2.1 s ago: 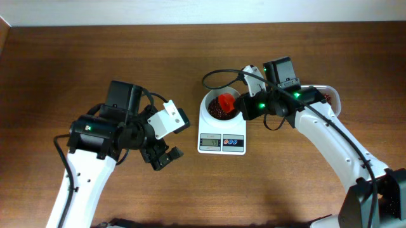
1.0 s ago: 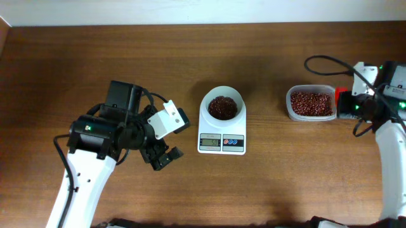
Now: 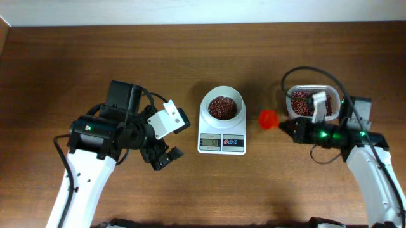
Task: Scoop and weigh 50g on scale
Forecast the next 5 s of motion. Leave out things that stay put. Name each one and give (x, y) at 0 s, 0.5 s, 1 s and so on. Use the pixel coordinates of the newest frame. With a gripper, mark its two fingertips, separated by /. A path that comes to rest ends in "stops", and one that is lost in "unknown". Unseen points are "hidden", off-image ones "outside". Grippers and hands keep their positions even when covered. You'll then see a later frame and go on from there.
red measuring scoop: (279, 124) (298, 151) (291, 158) (292, 159) stops
robot's right gripper: (280, 124)/(281, 124) (300, 151)/(300, 151) (294, 160)/(302, 165) (300, 155)/(312, 173) (339, 99)/(355, 116) (322, 97)/(336, 113) (300, 88)/(326, 95) (302, 124)/(334, 121) (296, 138)/(329, 131) (295, 134)/(329, 131) (289, 139)/(323, 134)

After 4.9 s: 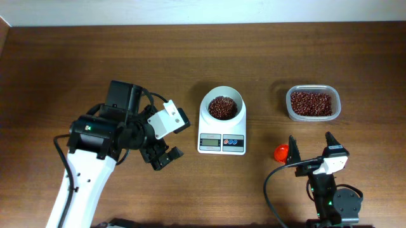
robot's left gripper: (166, 124)/(182, 154) (166, 124)/(182, 154) (166, 124)/(182, 154) (166, 124)/(182, 154) (162, 140)/(177, 169) (145, 171)/(163, 209) (125, 199)/outside outside (109, 171)/(149, 191) (109, 142)/(148, 151) (117, 135)/(153, 142)

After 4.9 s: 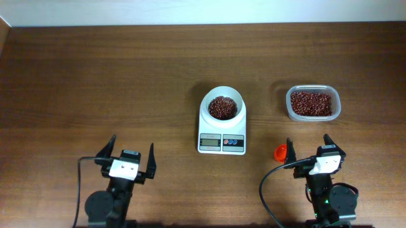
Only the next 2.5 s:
robot's left gripper: (115, 135)/(151, 143) (114, 137)/(148, 139) (109, 139)/(144, 138) (112, 138)/(146, 138) stops

